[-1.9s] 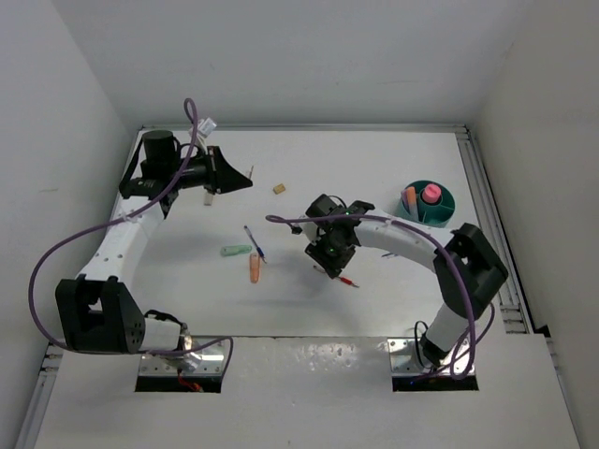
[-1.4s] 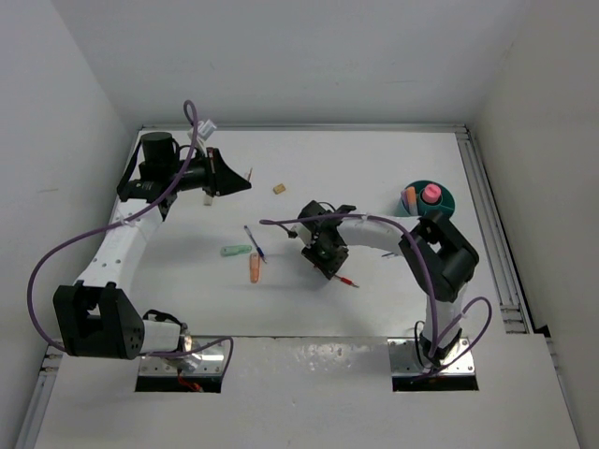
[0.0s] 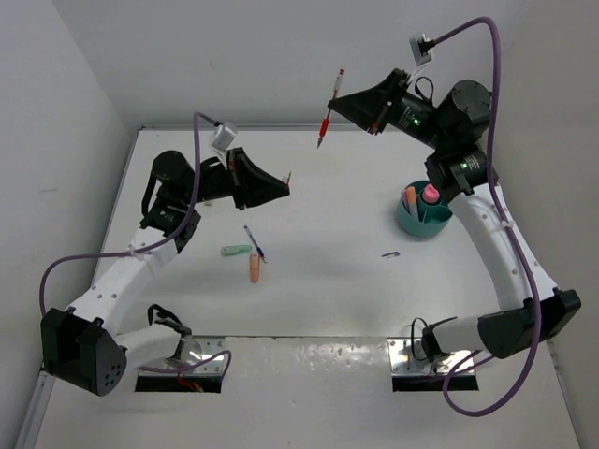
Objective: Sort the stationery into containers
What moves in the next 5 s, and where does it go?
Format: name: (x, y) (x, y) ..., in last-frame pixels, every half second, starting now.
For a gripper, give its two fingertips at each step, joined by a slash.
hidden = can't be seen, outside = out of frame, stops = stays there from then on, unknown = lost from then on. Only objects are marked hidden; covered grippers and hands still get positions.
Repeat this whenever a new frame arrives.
red pen: (330, 108) (315, 119) (307, 129) (307, 132) (308, 134) (309, 134) (310, 139) (312, 141) (313, 140) (312, 131) (313, 132)
clear pen cap with red clip: (286, 181) (296, 177) (303, 174) (304, 175) (304, 176) (304, 176) (305, 174) (304, 173) (303, 170) (302, 161) (303, 162)
left gripper: (289, 189)/(289, 194) (298, 185)/(298, 190) (305, 182)/(305, 187) (306, 183)/(306, 189) (306, 184)/(306, 190) (306, 184)/(306, 190) (307, 182)/(307, 188) (306, 180)/(306, 186) (305, 177)/(305, 182) (305, 169)/(305, 174) (306, 170)/(306, 175)
right gripper: (328, 102)/(328, 106) (313, 112)/(313, 115) (304, 122)/(304, 126) (305, 125)/(305, 129) (306, 127)/(306, 131) (307, 126)/(307, 130) (308, 132)/(308, 136) (309, 138)/(309, 141) (308, 140)/(308, 144) (303, 146)/(304, 151) (310, 116)/(311, 120)

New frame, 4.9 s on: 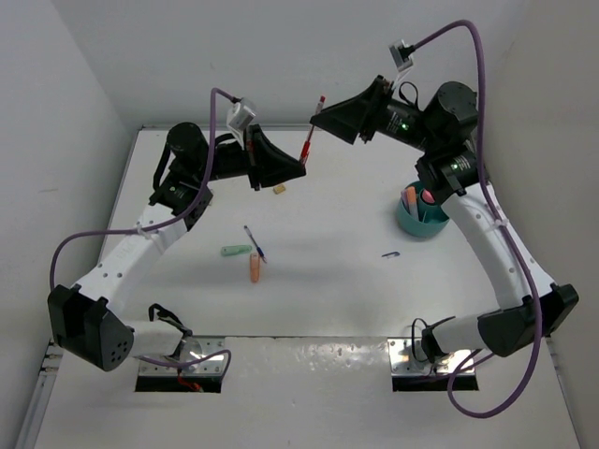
red pen: (313, 131) (313, 136) (314, 136) (314, 141) (314, 147) (315, 149) (316, 149) (317, 147) (316, 144) (316, 138) (319, 138)
clear pen cap with red clip: (303, 161) (304, 166) (304, 166) (305, 172) (306, 178) (307, 180) (308, 179) (309, 177) (308, 174) (308, 168) (310, 168)
left gripper: (305, 168)/(306, 174) (307, 174)/(307, 179) (307, 174)/(307, 180) (308, 179)/(308, 185) (308, 186)/(308, 191) (309, 187)/(309, 192) (310, 186)/(310, 192) (311, 184)/(311, 190) (311, 183)/(311, 188) (311, 177)/(311, 182) (313, 176)/(313, 181)
right gripper: (311, 118)/(312, 123) (309, 110)/(310, 113) (312, 100)/(312, 104) (310, 104)/(310, 108) (310, 112)/(310, 115) (311, 113)/(311, 117) (311, 112)/(311, 115) (313, 110)/(313, 113) (312, 109)/(312, 113) (312, 102)/(312, 106) (310, 102)/(310, 106)

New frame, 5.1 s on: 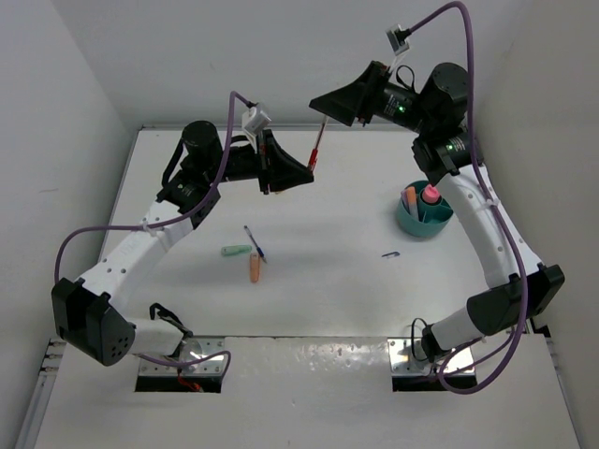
red pen: (320, 138) (319, 137) (315, 145) (309, 160) (309, 170) (311, 177) (312, 182) (315, 186) (319, 190) (343, 187) (415, 169)
clear pen cap with red clip: (311, 167) (310, 167) (305, 174) (299, 186) (298, 195) (299, 201) (299, 207) (302, 211) (303, 211) (305, 206) hidden
left gripper: (314, 176)/(314, 181) (312, 175)/(312, 180) (308, 181)/(308, 186) (301, 193)/(301, 198) (299, 201)/(299, 206) (299, 208)/(299, 213) (300, 213)/(300, 218) (303, 219)/(303, 223) (301, 217)/(302, 223) (292, 199)/(295, 212) (278, 177)/(285, 190)
right gripper: (310, 102)/(310, 107) (308, 124)/(309, 129) (312, 153)/(313, 163) (318, 181)/(319, 200) (303, 201)/(309, 220) (300, 193)/(306, 209) (299, 196)/(305, 209) (299, 198)/(304, 210) (303, 199)/(307, 207) (329, 188)/(333, 196) (409, 166)/(414, 171)

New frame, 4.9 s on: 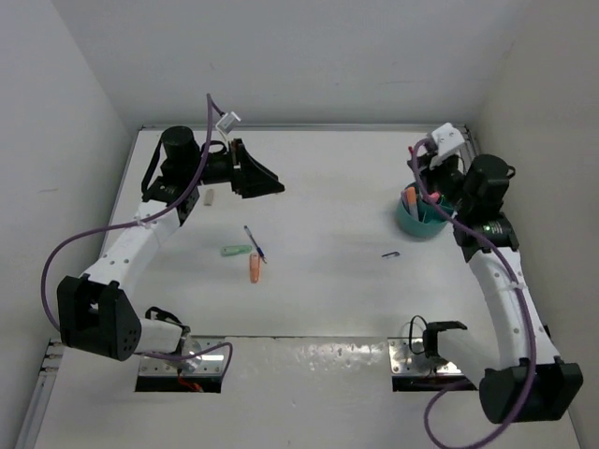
red pen: (415, 166) (417, 187) (422, 204) (425, 212) (426, 217) (426, 221) hidden hidden hidden hidden hidden
blue pen cap: (390, 254) (390, 254) (390, 254) (390, 254) (390, 254) (390, 254) (390, 254) (390, 254) (390, 254) (390, 254) (373, 256)
left gripper: (278, 177)/(285, 190) (276, 175)/(285, 190) (275, 174)/(285, 190) (274, 175)/(284, 191) (268, 173)/(279, 191) (258, 172)/(273, 198) (254, 173)/(270, 209) (255, 174)/(269, 212) (256, 176)/(270, 213) (256, 177)/(269, 215) (261, 195)/(269, 226)
right gripper: (409, 163)/(415, 167) (408, 182)/(413, 186) (414, 192)/(418, 196) (417, 195)/(422, 200) (416, 195)/(426, 204) (404, 210)/(422, 220) (389, 237)/(405, 243) (388, 245)/(397, 254) (388, 247)/(398, 257) (394, 252)/(399, 260) (377, 251)/(382, 259)

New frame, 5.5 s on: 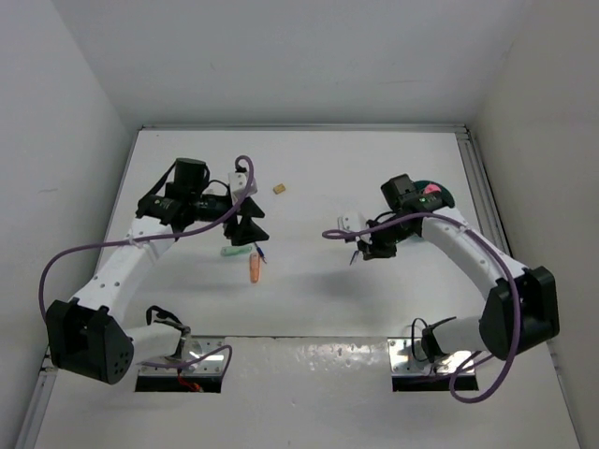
blue pen cap: (354, 257) hidden hidden hidden hidden hidden (338, 254) (322, 244) (287, 268) (289, 269) (301, 270)
left gripper: (265, 215)/(269, 238) (264, 215)/(269, 237) (263, 215)/(269, 237) (262, 215)/(268, 236) (261, 215)/(267, 236) (260, 217)/(265, 237) (260, 222)/(264, 244) (270, 232)/(268, 258) (285, 230)/(284, 253) (285, 231)/(286, 253) (295, 245)/(293, 264)
right gripper: (359, 249)/(364, 258) (356, 252)/(361, 260) (353, 256)/(357, 262) (352, 260)/(357, 265) (353, 263)/(358, 268) (353, 263)/(358, 268) (343, 250)/(347, 255) (329, 244)/(331, 248) (311, 242)/(313, 245) (314, 243)/(317, 253) (339, 245)/(354, 253)

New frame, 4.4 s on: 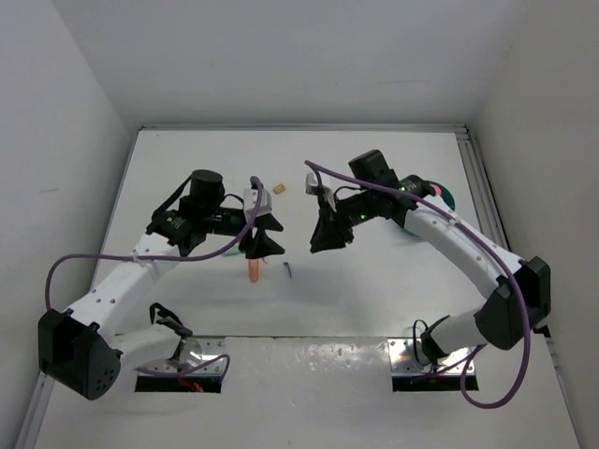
blue pen cap: (287, 269) (299, 270) (308, 270) (308, 270) (308, 268) (319, 255) (325, 255) (326, 257) (327, 257) (327, 255) hidden
left gripper: (284, 229)/(285, 252) (294, 243)/(292, 263) (305, 256)/(301, 272) (312, 265)/(307, 277) (313, 264)/(312, 270) (324, 252)/(323, 258) (331, 251)/(328, 257) (332, 254)/(329, 259) (330, 253)/(328, 258) (331, 251)/(328, 256) (331, 244)/(328, 259)
right gripper: (311, 243)/(312, 253) (336, 245)/(349, 253) (358, 245)/(381, 252) (367, 244)/(389, 251) (369, 244)/(391, 251) (363, 252)/(392, 262) (354, 249)/(374, 272) (343, 243)/(356, 275) (334, 243)/(346, 274) (331, 248)/(338, 271) (330, 252)/(335, 267)

